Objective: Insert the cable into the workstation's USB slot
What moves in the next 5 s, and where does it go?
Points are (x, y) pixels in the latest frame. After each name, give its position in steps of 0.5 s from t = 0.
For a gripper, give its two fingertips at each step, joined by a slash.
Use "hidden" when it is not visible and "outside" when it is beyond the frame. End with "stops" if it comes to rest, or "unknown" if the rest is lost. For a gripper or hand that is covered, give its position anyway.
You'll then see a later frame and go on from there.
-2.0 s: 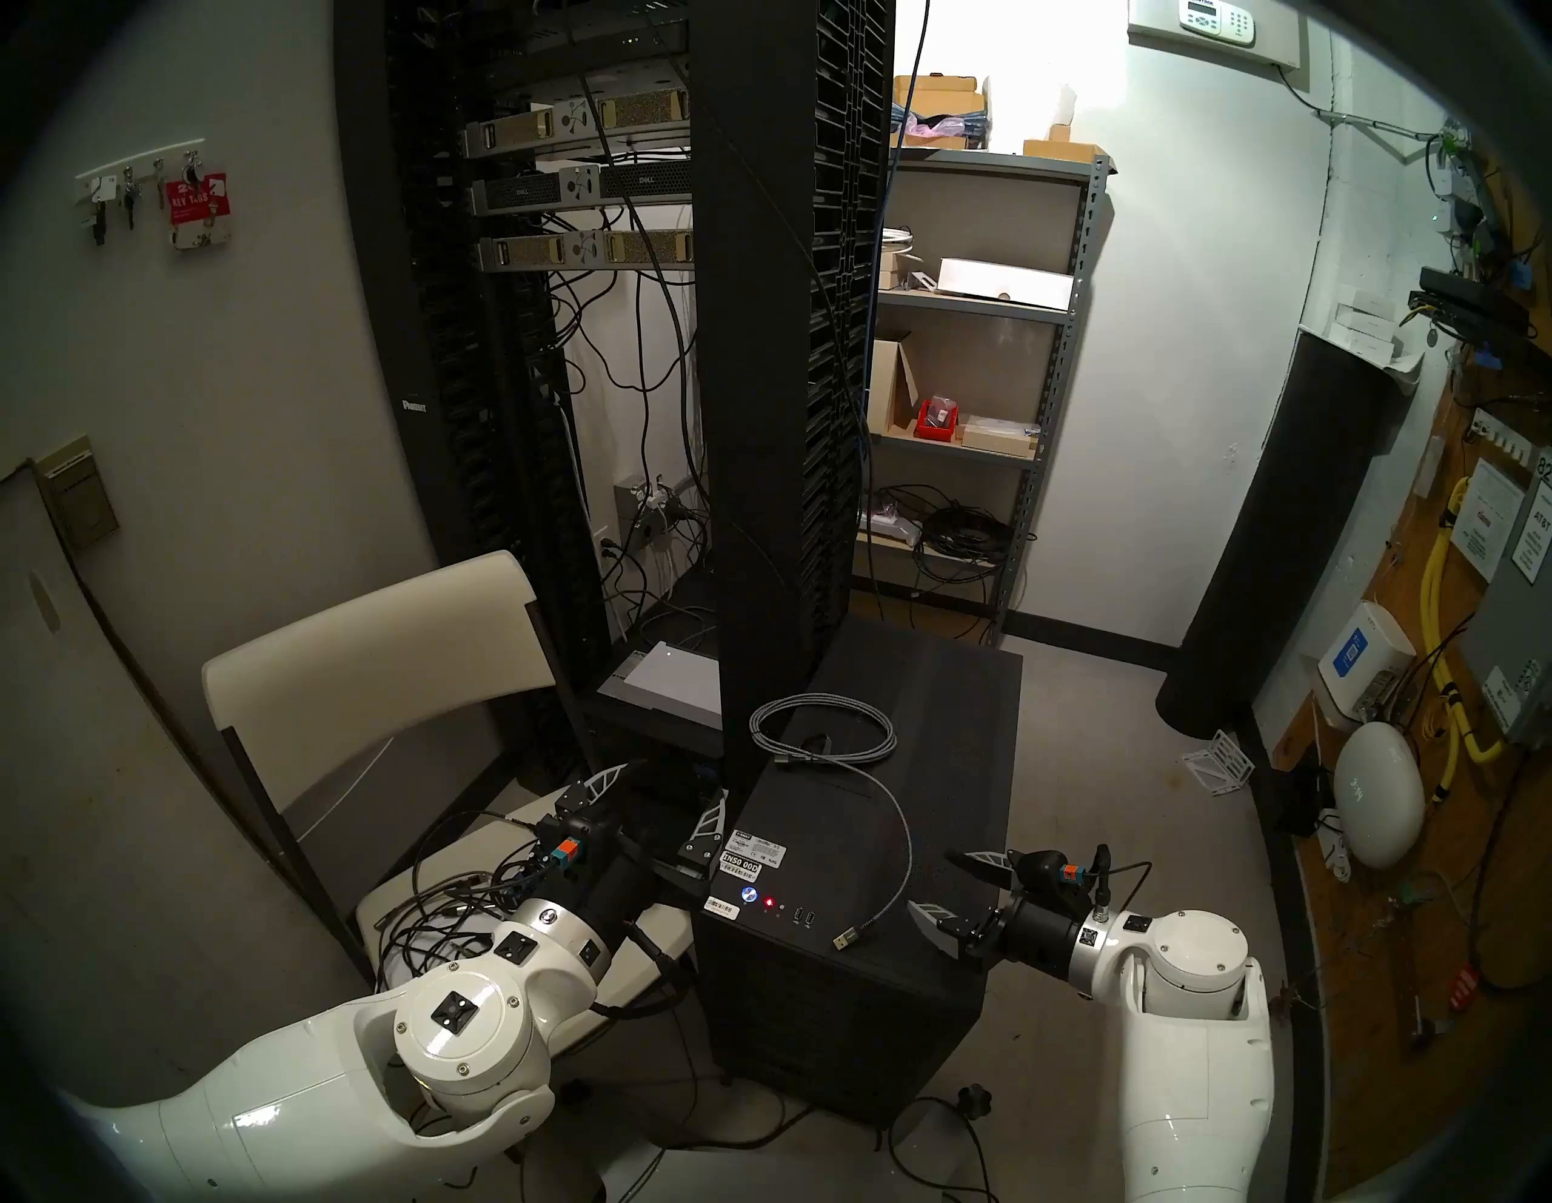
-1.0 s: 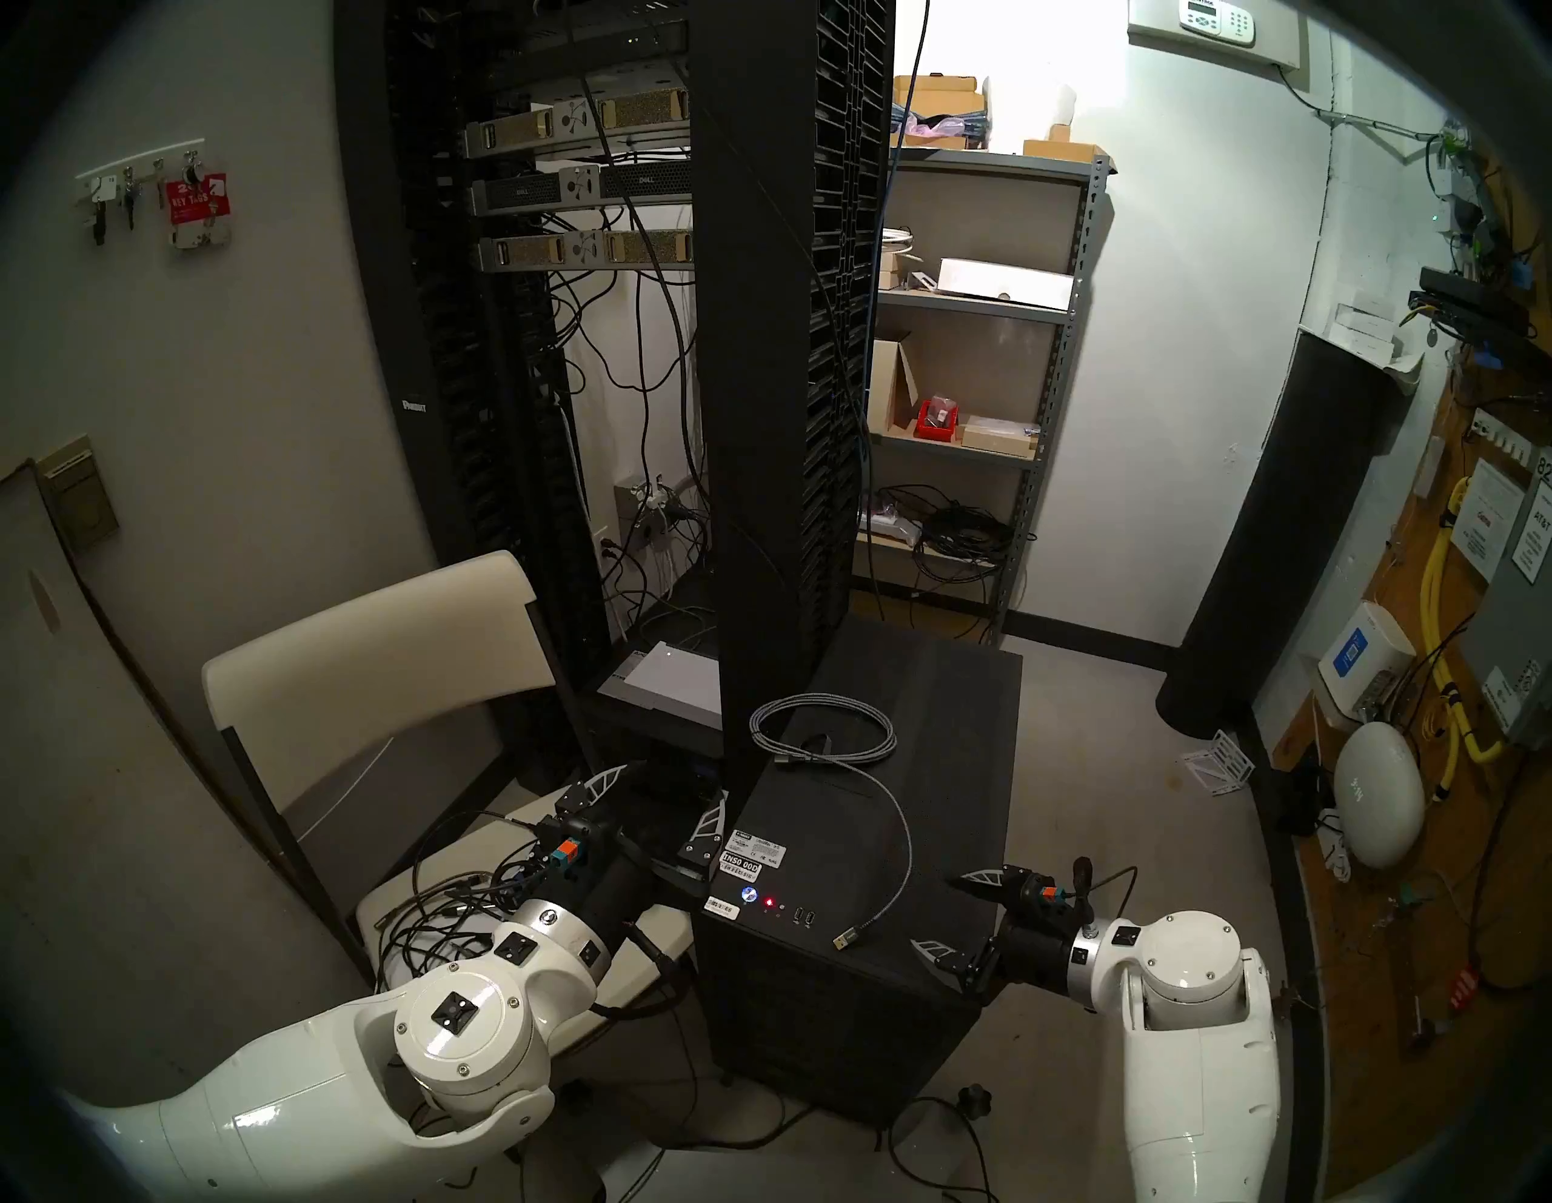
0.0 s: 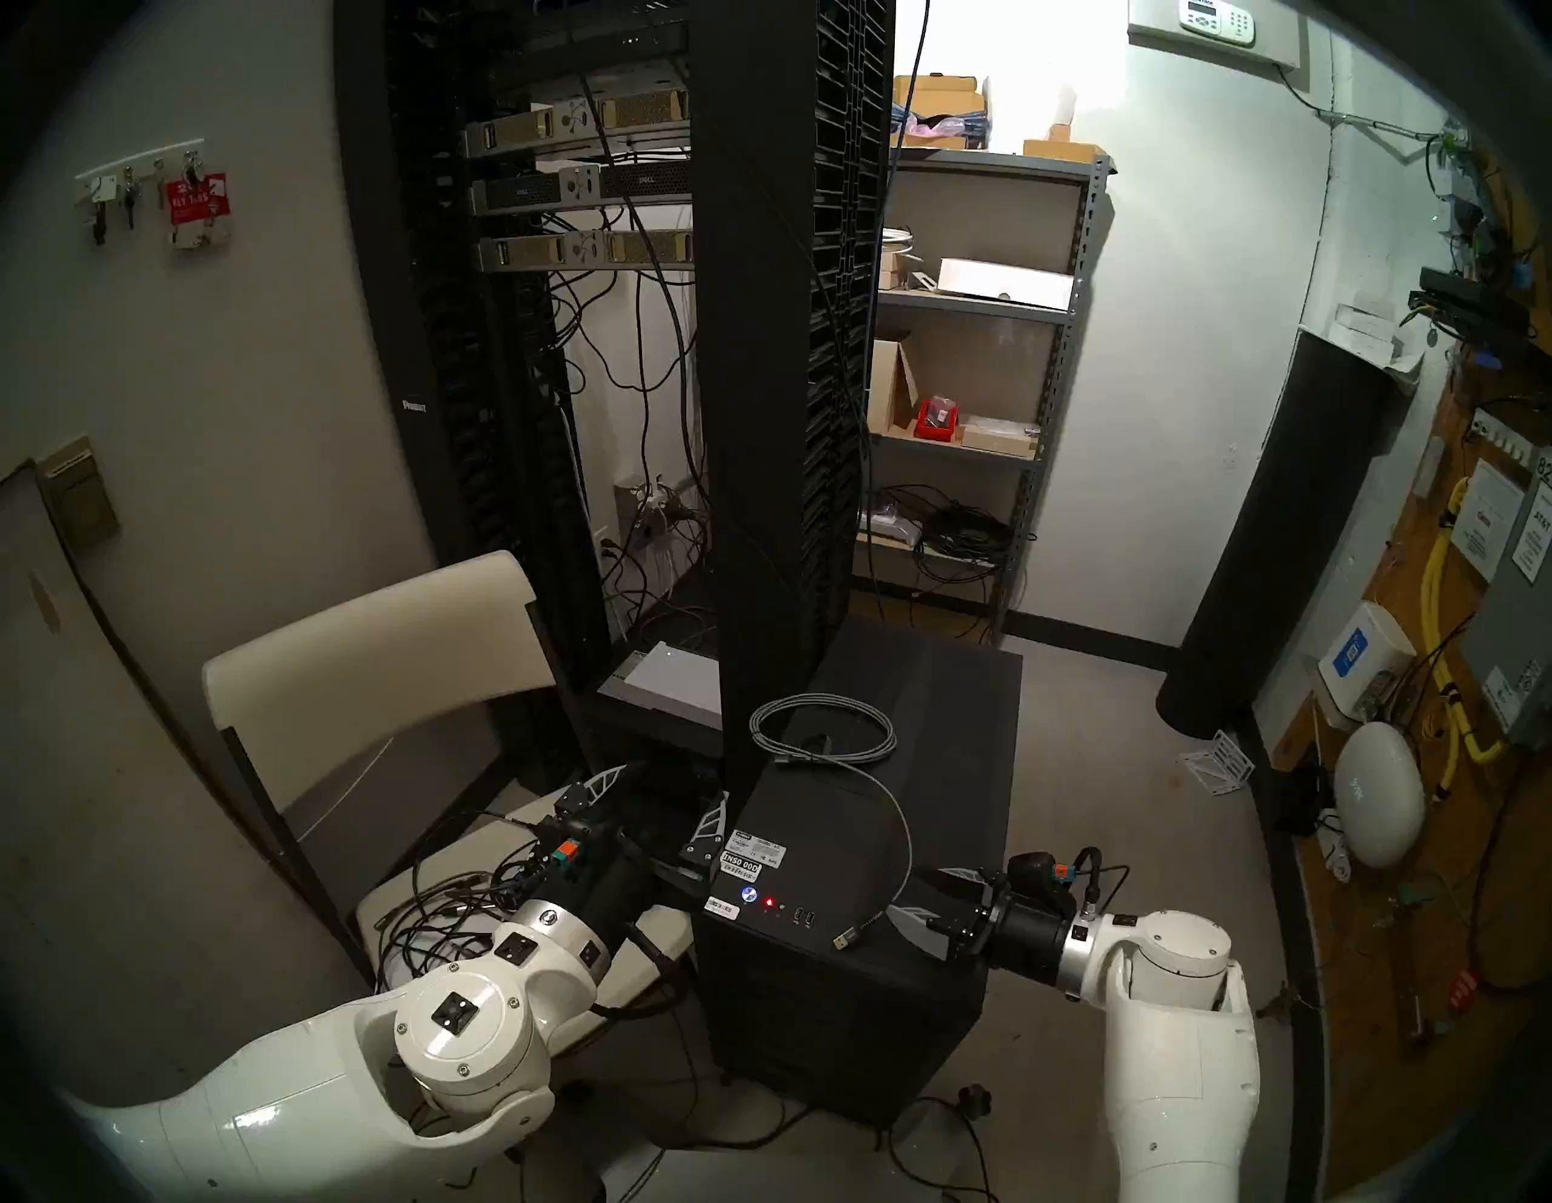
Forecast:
robot's right gripper: (916, 872)/(882, 900) (934, 894)/(898, 944) (934, 891)/(901, 952) (931, 871)/(905, 938) (918, 851)/(897, 921) (905, 854)/(888, 924) (896, 860)/(884, 931) (886, 858)/(877, 926) (879, 873)/(876, 900) (890, 878)/(890, 880) (877, 885)/(876, 888)

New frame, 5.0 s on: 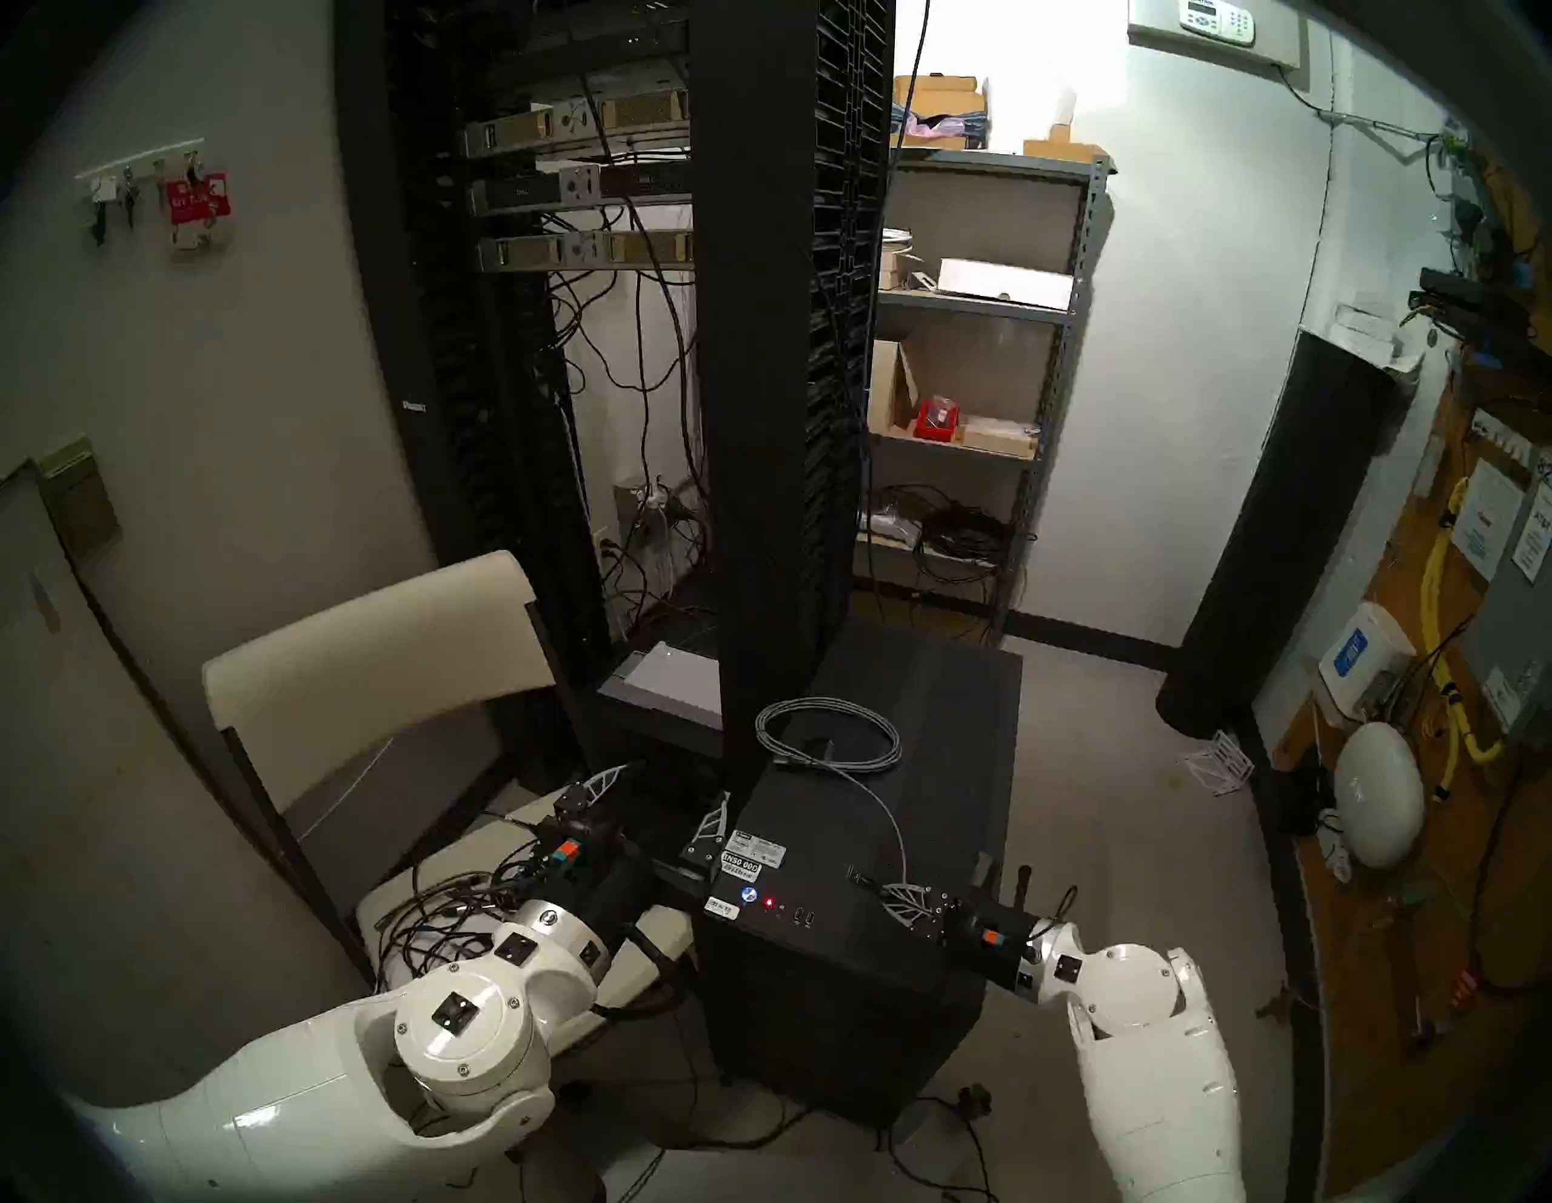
robot's right gripper: (877, 885)/(876, 888) (872, 867)/(871, 870) (875, 861)/(874, 864) (880, 861)/(879, 863) (881, 871)/(880, 874) (890, 886)/(890, 888) (896, 894)/(896, 896) (889, 880)/(889, 888) (887, 869)/(886, 890) (888, 862)/(886, 918) (903, 861)/(897, 924)

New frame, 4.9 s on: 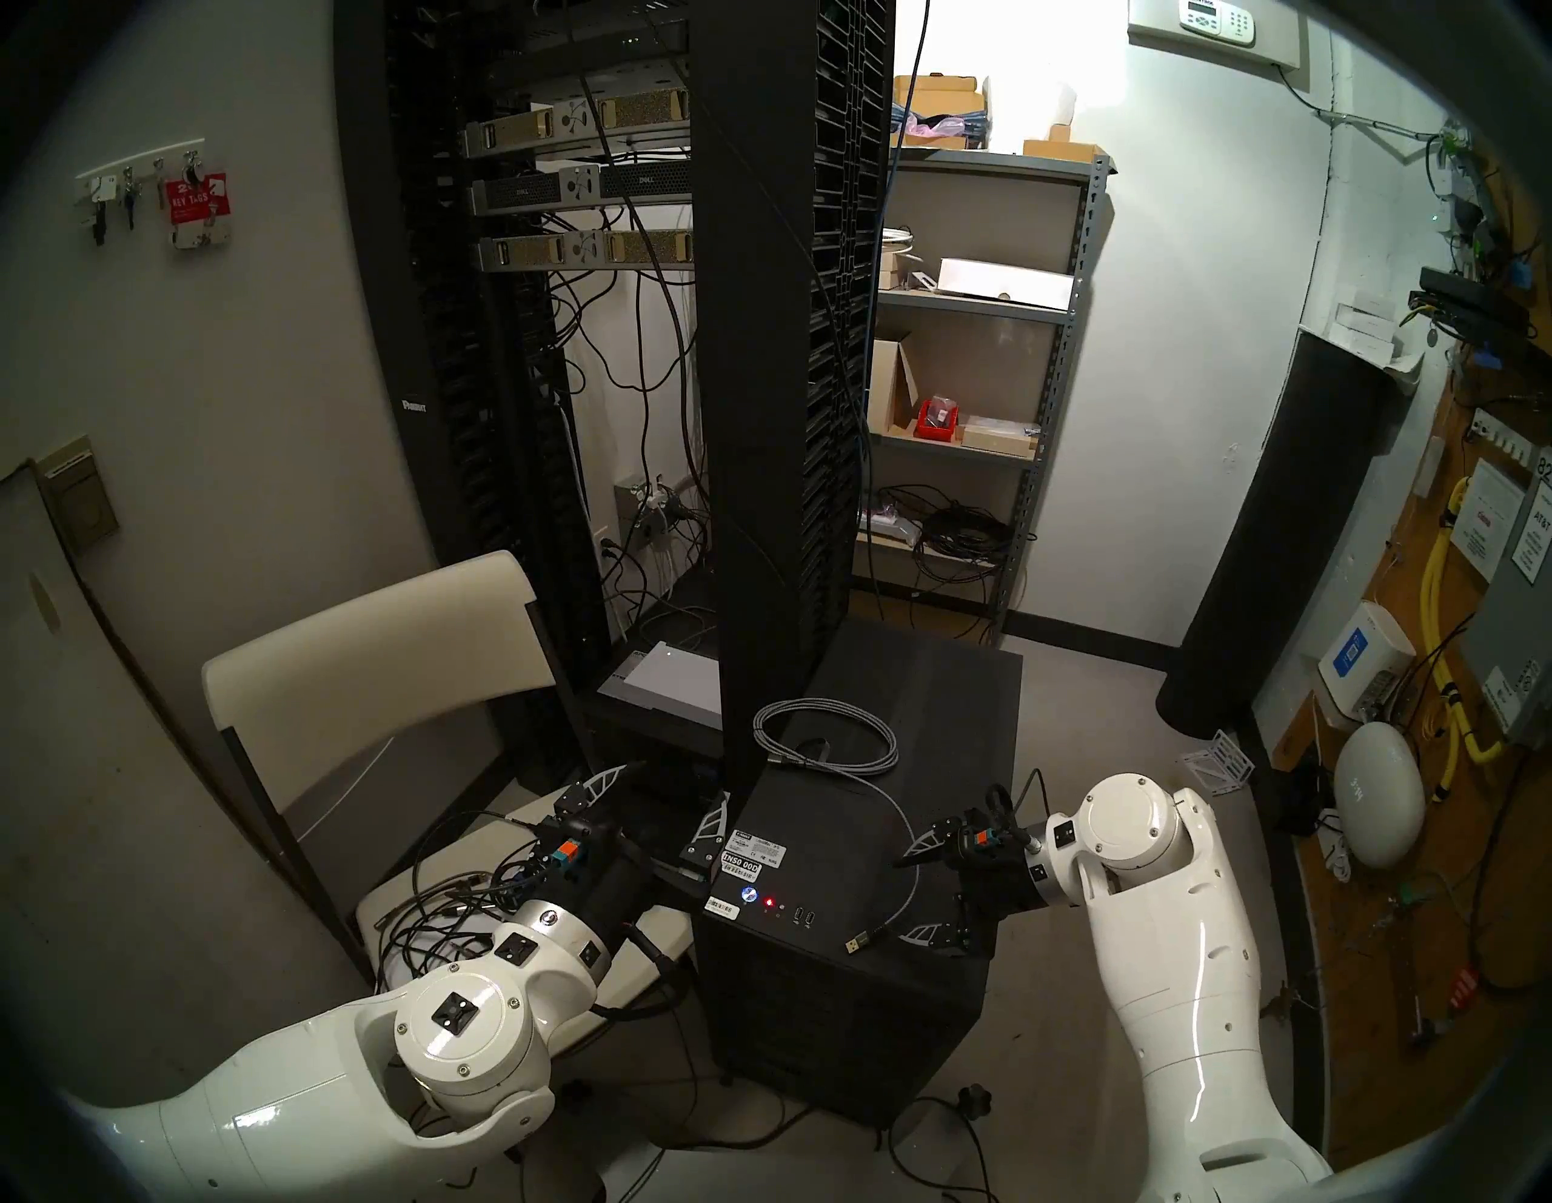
robot's right gripper: (898, 863)/(894, 925) (914, 866)/(895, 922) (916, 886)/(894, 924) (930, 900)/(909, 922) (945, 887)/(928, 897) (933, 869)/(918, 874) (926, 858)/(914, 862) (938, 854)/(924, 856) (929, 867)/(916, 868) (915, 864)/(903, 866) (907, 858)/(901, 858)

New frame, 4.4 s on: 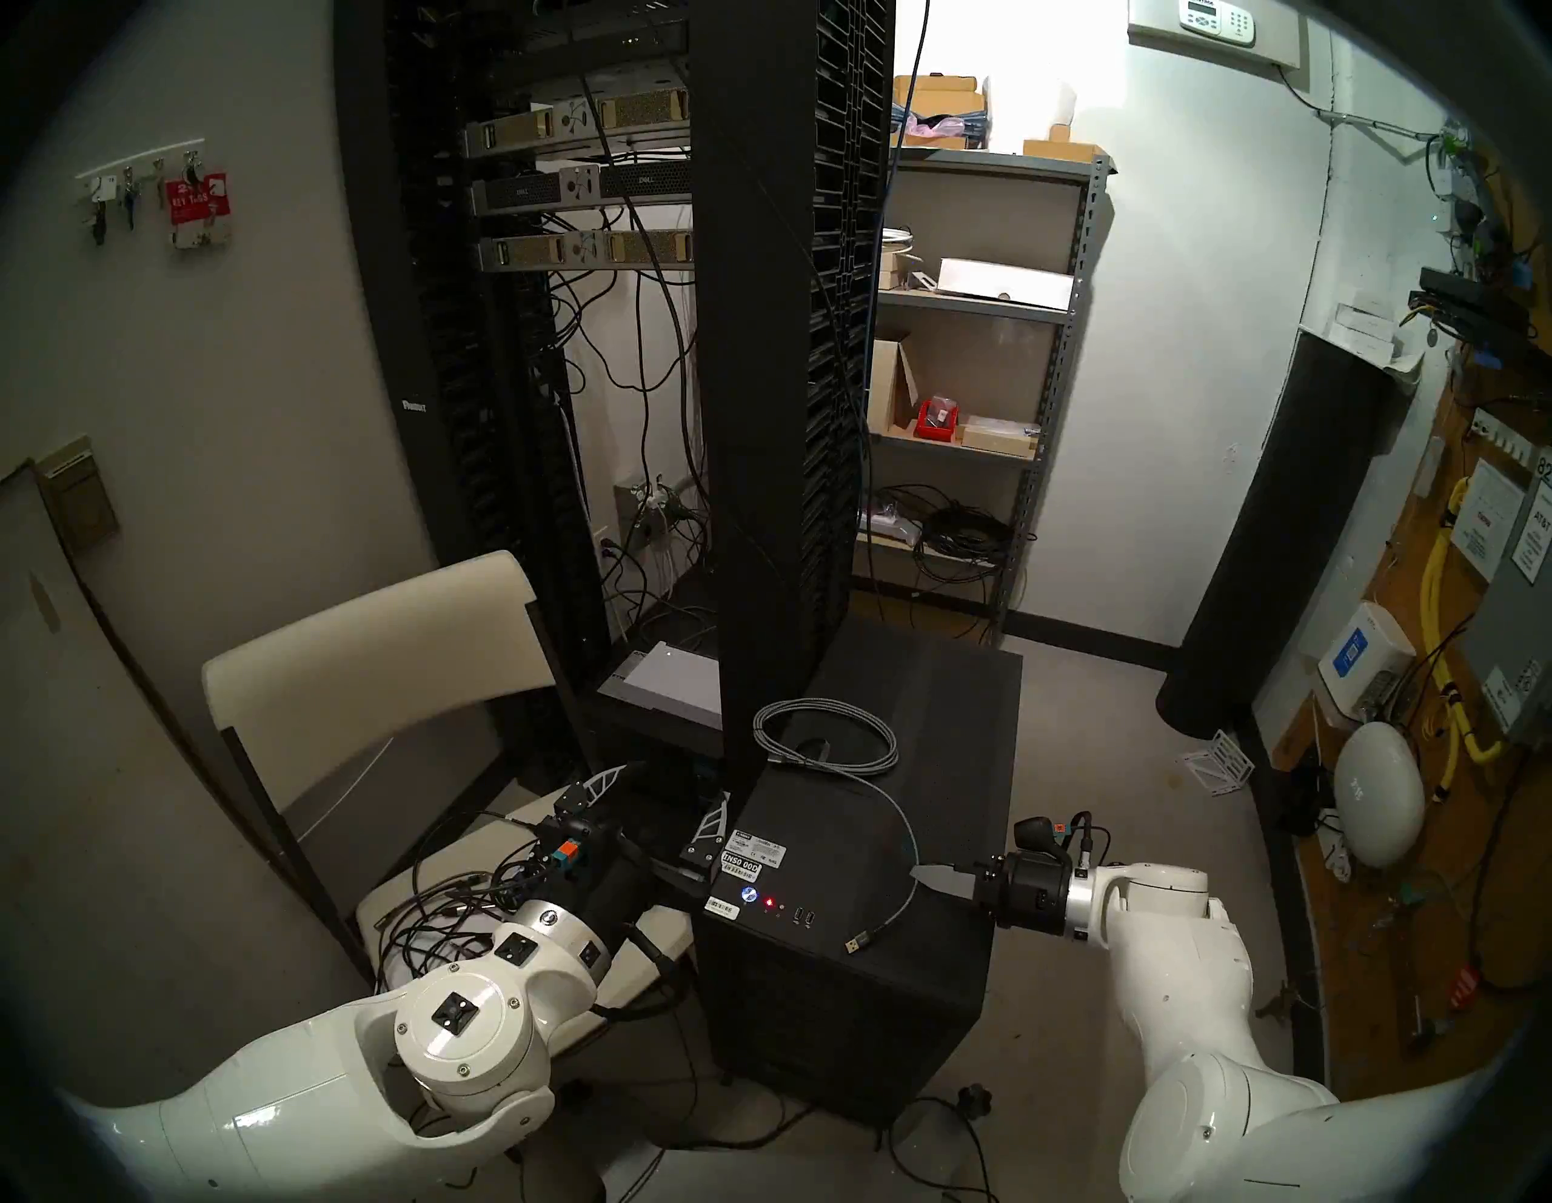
robot's left gripper: (644, 763)/(720, 790) (644, 763)/(720, 790) (643, 763)/(720, 790) (644, 764)/(721, 791) (681, 815)/(755, 849) (749, 852)/(821, 897) (792, 883)/(863, 939) (837, 897)/(905, 960) (867, 886)/(930, 952) (855, 864)/(912, 919) (857, 868)/(896, 906)
robot's right gripper: (917, 865)/(905, 866) (909, 860)/(899, 861) (910, 838)/(909, 838) (904, 819)/(903, 819) (894, 804)/(893, 804) (888, 789)/(887, 789) (890, 793)/(889, 793) (885, 795)/(884, 795) (878, 788)/(877, 789) stops

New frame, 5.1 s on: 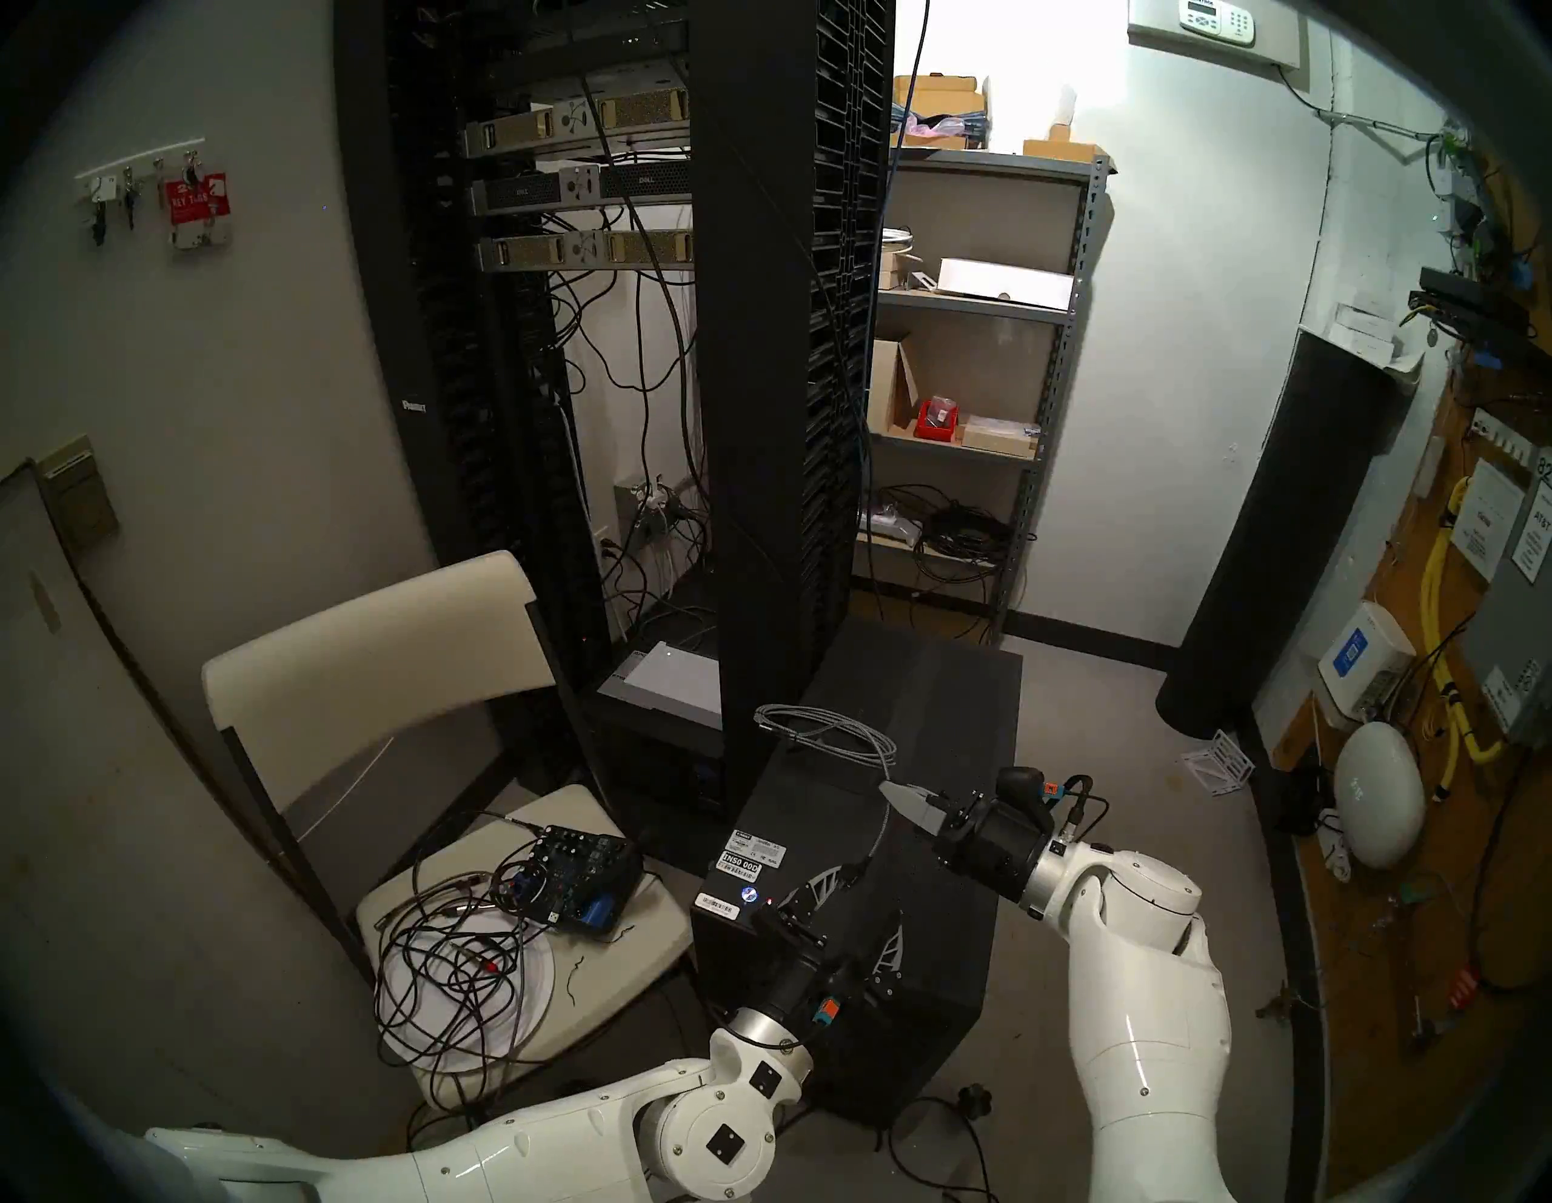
robot's left gripper: (853, 867)/(891, 904) (834, 859)/(880, 899) (829, 864)/(854, 884) (828, 864)/(851, 880) (833, 869)/(849, 879) (828, 870)/(840, 877) (837, 868)/(849, 876) (838, 867)/(850, 875) (842, 867)/(853, 875) (840, 868)/(849, 876) (835, 882)/(843, 890)
robot's right gripper: (877, 780)/(876, 781) (870, 780)/(869, 780) (866, 780)/(865, 780) (864, 781)/(863, 781) (863, 782)/(861, 783) (863, 791)/(861, 791) (864, 817)/(859, 821) (870, 842)/(867, 847) (864, 833)/(861, 840) stops

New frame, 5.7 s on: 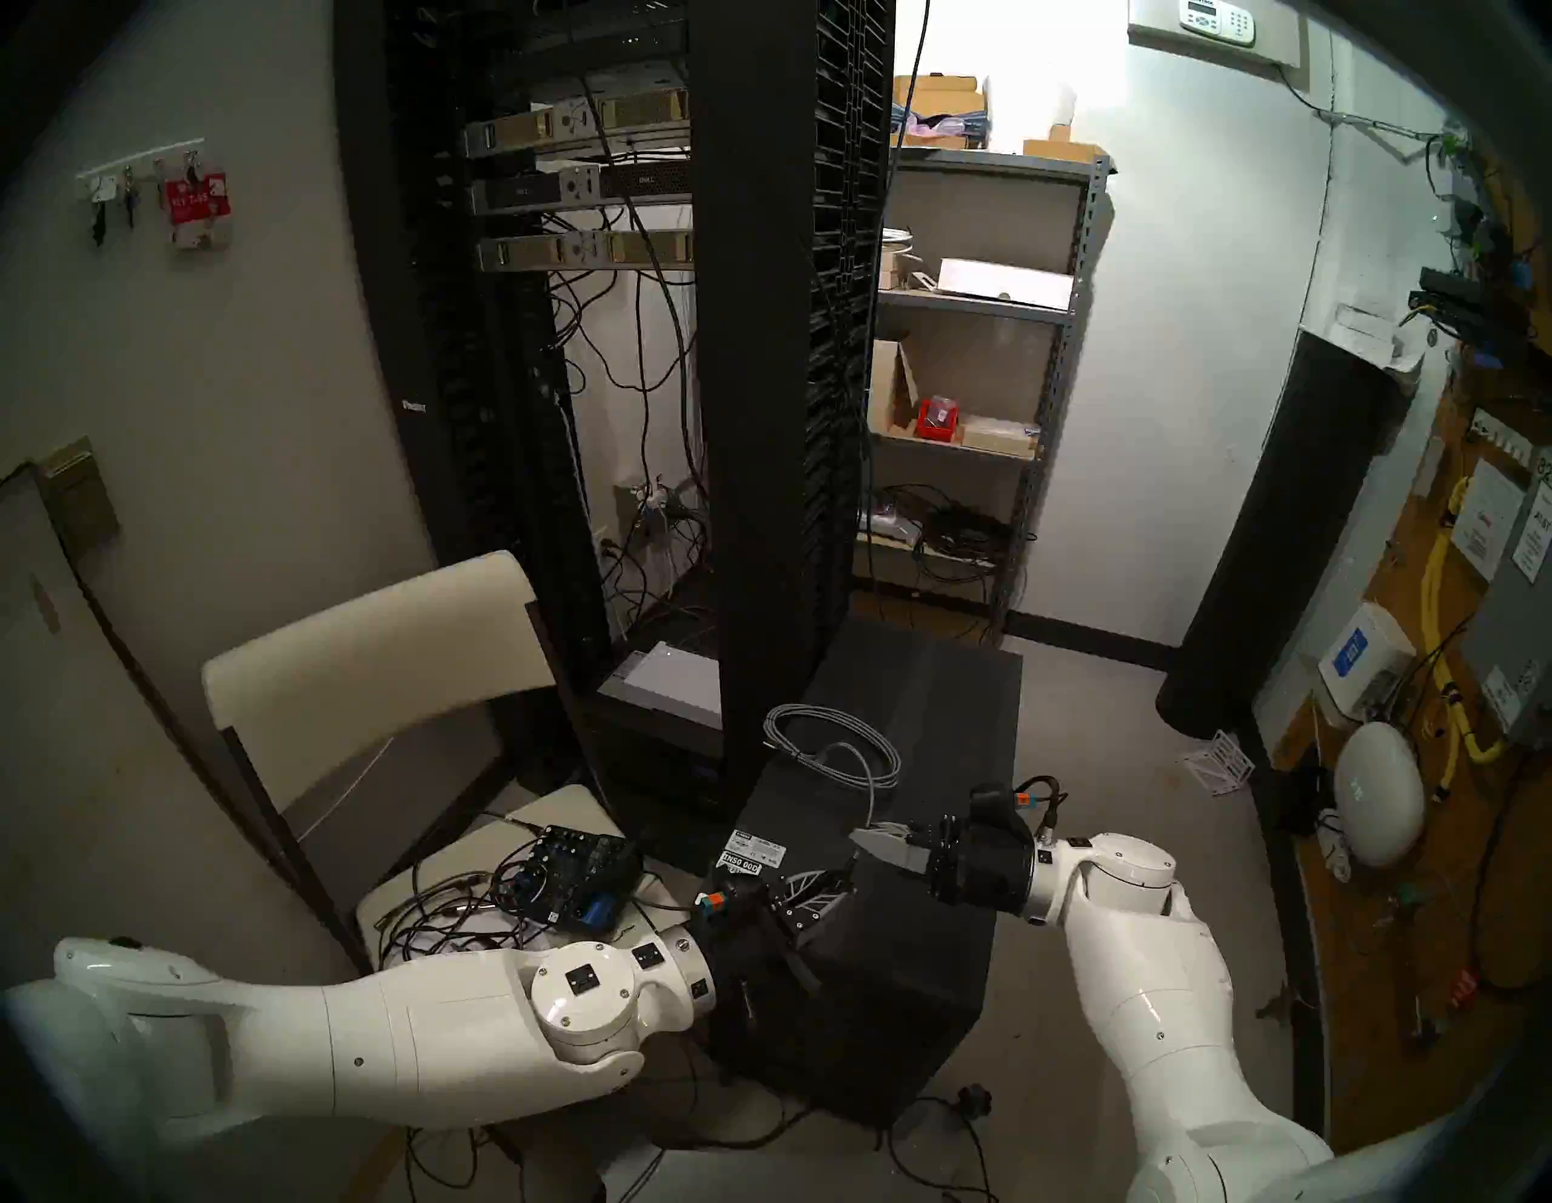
robot's left gripper: (838, 874)/(846, 881) (834, 858)/(843, 867) (797, 826)/(855, 873) (803, 828)/(841, 856) (793, 822)/(829, 846) (807, 816)/(835, 834) (809, 821)/(824, 831) (808, 825)/(815, 830) (827, 826)/(834, 829) (825, 835)/(831, 838) (804, 842)/(809, 845)
robot's right gripper: (847, 824)/(844, 831) (846, 817)/(846, 818) (837, 796)/(836, 797) (821, 791)/(820, 792) (817, 803)/(816, 804) (818, 801)/(816, 801) (817, 803)/(816, 804) (815, 810)/(814, 811) (826, 819)/(826, 820) (831, 830)/(830, 831) (832, 827)/(828, 833)

